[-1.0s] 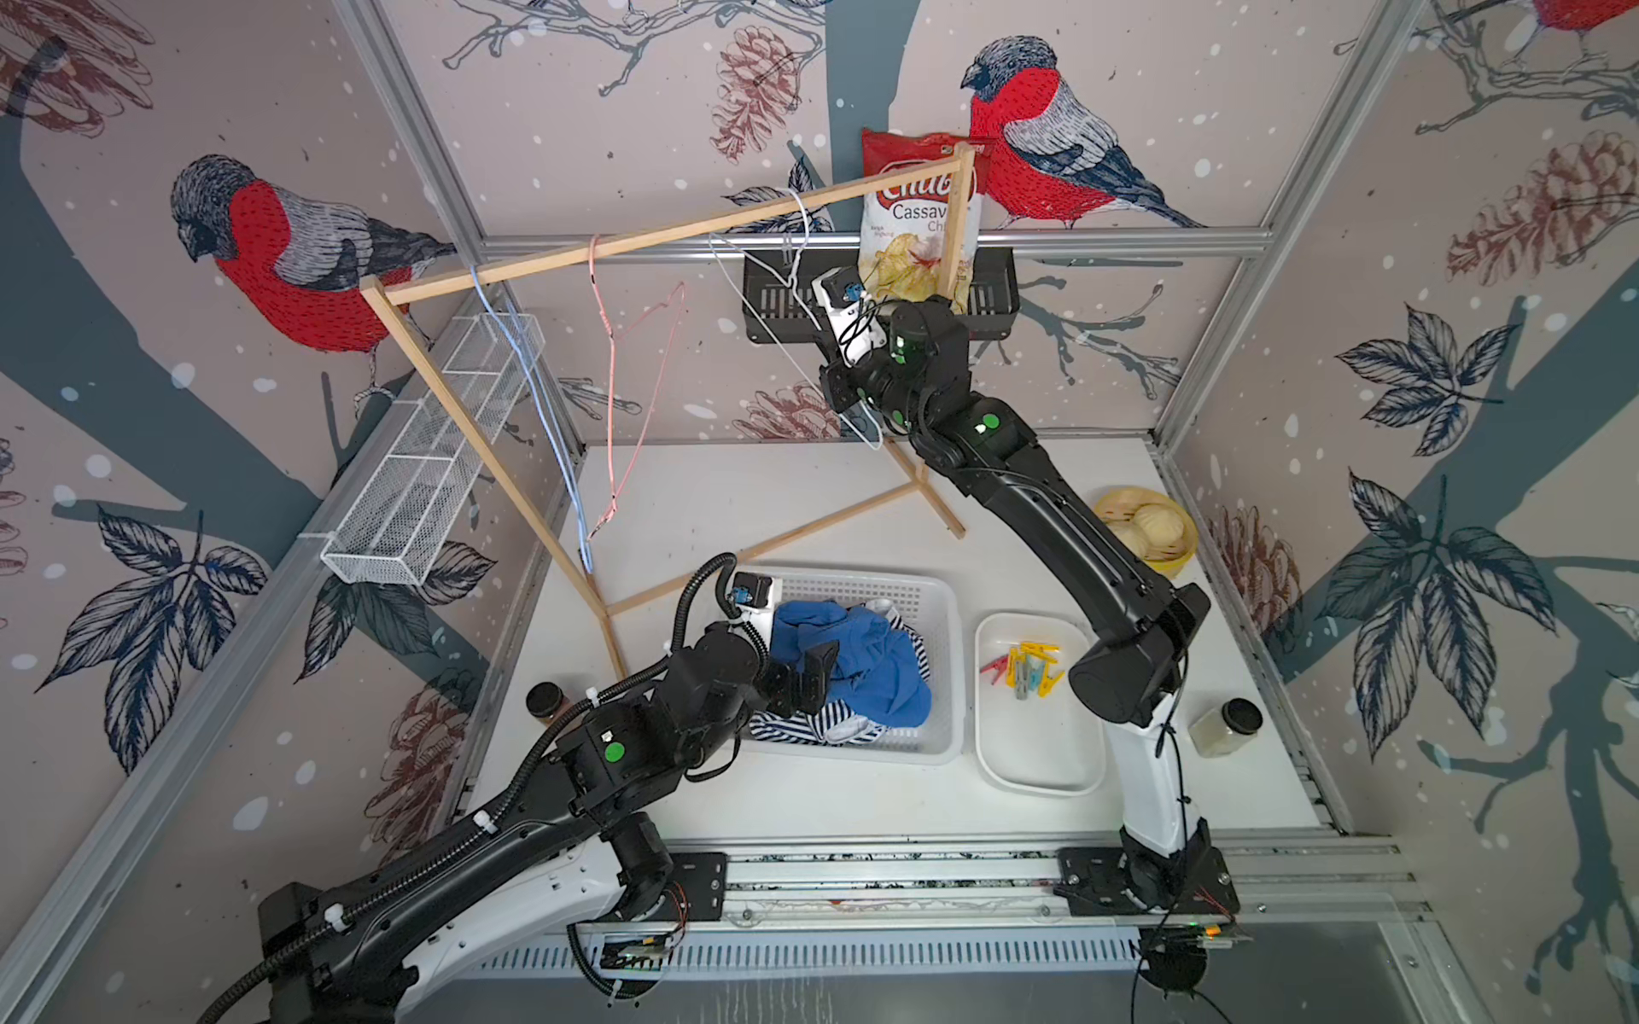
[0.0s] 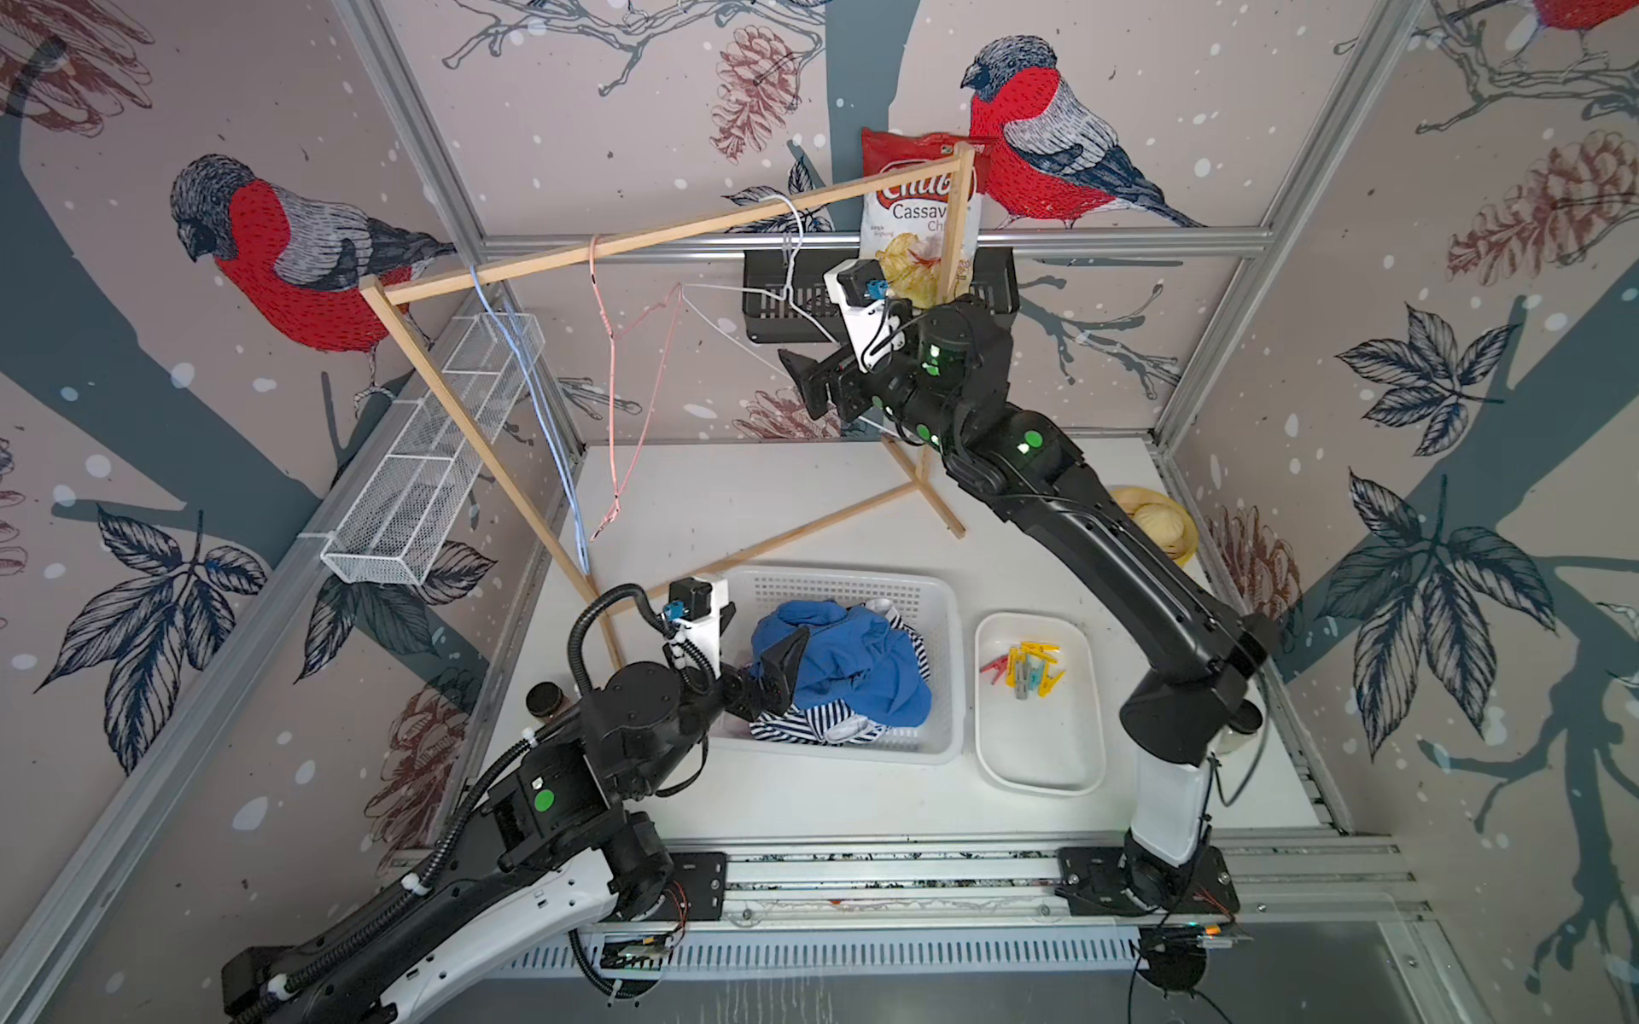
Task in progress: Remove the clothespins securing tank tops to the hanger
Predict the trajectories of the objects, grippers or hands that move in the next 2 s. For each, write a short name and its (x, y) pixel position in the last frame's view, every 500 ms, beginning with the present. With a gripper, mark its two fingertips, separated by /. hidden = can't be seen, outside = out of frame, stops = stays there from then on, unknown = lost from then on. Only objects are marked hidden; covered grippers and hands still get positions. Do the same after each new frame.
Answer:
robot's left gripper: (736, 606)/(805, 628) (709, 608)/(785, 626) (622, 602)/(698, 588) (599, 612)/(668, 593) (622, 571)/(687, 561)
robot's right gripper: (783, 353)/(850, 307) (1016, 501)/(1097, 489) (1117, 581)/(1186, 610) (1108, 594)/(1173, 618) (1098, 564)/(1164, 582)

